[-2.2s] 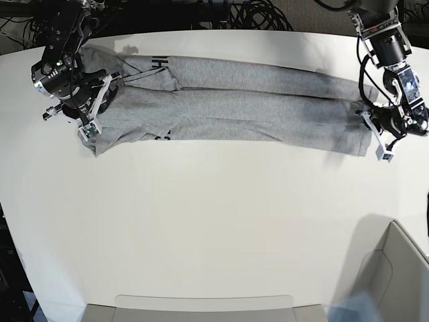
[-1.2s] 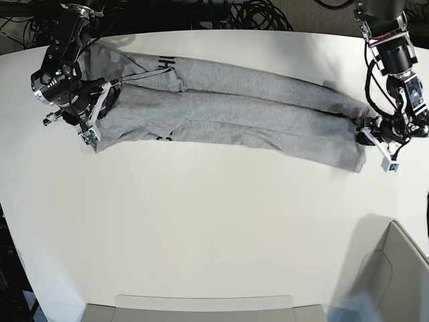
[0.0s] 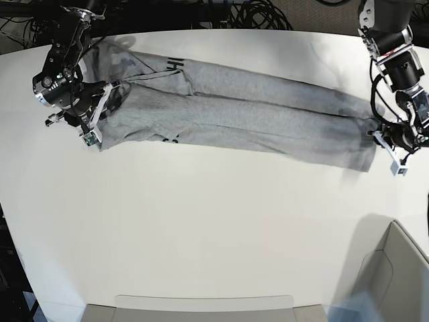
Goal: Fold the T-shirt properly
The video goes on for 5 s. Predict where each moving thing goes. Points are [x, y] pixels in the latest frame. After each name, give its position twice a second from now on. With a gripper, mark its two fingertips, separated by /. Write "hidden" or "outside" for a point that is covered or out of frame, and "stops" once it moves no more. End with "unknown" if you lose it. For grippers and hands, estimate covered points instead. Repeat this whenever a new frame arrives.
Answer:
grey T-shirt with black lettering: [225, 109] [236, 107] [239, 107] [242, 107] [243, 108] [245, 108] stops
robot's left gripper: [381, 124]/[380, 124] [390, 123]/[389, 122] [393, 121]/[391, 121] [413, 146]/[410, 145] [414, 146]/[412, 145] [424, 143]/[405, 138] [408, 141]/[392, 139] [400, 125]/[385, 127] [408, 127]/[394, 129] [401, 124]/[387, 126] [383, 118]/[377, 118]
robot's right gripper: [101, 116]/[93, 120] [101, 116]/[93, 120] [101, 116]/[93, 120] [117, 117]/[110, 122] stops

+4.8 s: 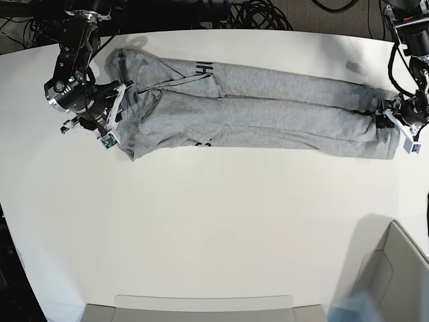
grey T-shirt with black lettering: [245, 108] [250, 110] [258, 109] [258, 109] [257, 109] stops
robot's left gripper: [386, 117]/[372, 115] [387, 122]/[385, 122] [401, 128]/[399, 127] [398, 144]/[395, 142] [355, 120]/[352, 118] [318, 118]/[315, 116] [311, 120]/[299, 111] [326, 125]/[314, 116] [303, 99]/[293, 88] [305, 97]/[295, 86] [305, 91]/[294, 80]
robot's right gripper: [117, 118]/[109, 123] [117, 118]/[109, 123] [117, 118]/[109, 122] [117, 118]/[110, 123] [118, 118]/[110, 123] [117, 118]/[110, 123] [117, 118]/[110, 123] [117, 125]/[109, 129] [142, 133]/[133, 137] [164, 116]/[150, 122] [167, 110]/[156, 112]

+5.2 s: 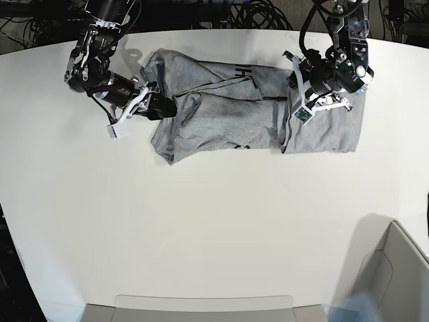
grey T-shirt with black lettering: [254, 109] [255, 109] [243, 116] [233, 121] [231, 123] [229, 125] [237, 126] [241, 128] [243, 132] [245, 135] [245, 135]
robot's left gripper: [304, 90]/[294, 80] [305, 90]/[295, 80] [305, 90]/[295, 80] [320, 92]/[309, 83] [341, 94]/[330, 85] [341, 90]/[330, 81] [340, 90]/[329, 81] [336, 85]/[326, 76] [329, 84]/[319, 74] [330, 84]/[320, 74] [355, 98]/[350, 95]
robot's right gripper: [171, 114]/[161, 115] [200, 110]/[189, 112] [207, 111]/[205, 112] [132, 136]/[130, 136] [173, 144]/[170, 144] [228, 132]/[225, 132] [246, 130]/[242, 130] [270, 127]/[258, 132] [273, 165]/[264, 173] [314, 152]/[308, 163] [251, 182]/[249, 183]

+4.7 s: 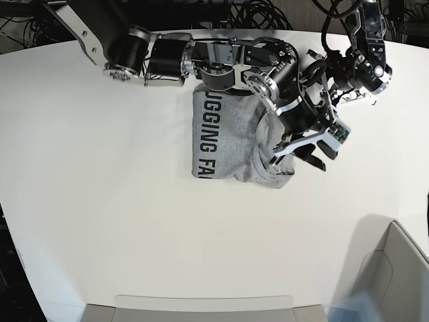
grey T-shirt with black lettering: [245, 135] [245, 135] [245, 135] [250, 136] [257, 137] [260, 137] [261, 138] [262, 139] [261, 139] [261, 139] [265, 147]
robot's left gripper: [331, 85]/[320, 76] [333, 104]/[333, 104] [283, 130]/[283, 130] [270, 137]/[270, 137] [318, 156]/[318, 156] [265, 119]/[265, 119] [284, 99]/[284, 99] [292, 149]/[292, 149] [309, 159]/[308, 159] [287, 134]/[286, 134] [249, 132]/[249, 132]
robot's right gripper: [327, 164]/[317, 175] [209, 174]/[209, 174] [182, 142]/[181, 142] [182, 138]/[182, 138] [183, 136]/[182, 136] [201, 191]/[200, 191] [205, 177]/[204, 177] [235, 121]/[234, 121] [174, 143]/[174, 144] [164, 109]/[163, 109] [164, 110]/[164, 110]

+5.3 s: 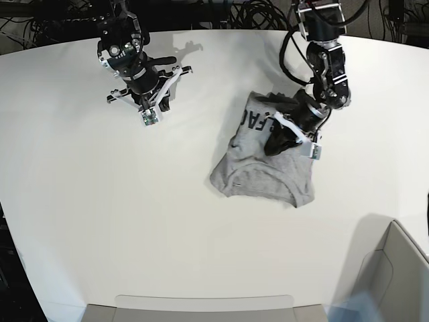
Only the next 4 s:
grey T-shirt with black lettering: [268, 152] [330, 172] [330, 171] [332, 155] stops
robot's left gripper: [276, 132]/[276, 132] [328, 147]/[328, 147] [331, 153]/[331, 153] [373, 149]/[372, 149] [355, 61]/[355, 61] outside outside outside outside
robot's right gripper: [163, 109]/[163, 110] [165, 113]/[164, 113] [166, 121]/[165, 121] [169, 124]/[168, 124] [173, 53]/[173, 53] outside outside outside [106, 8]/[106, 8]

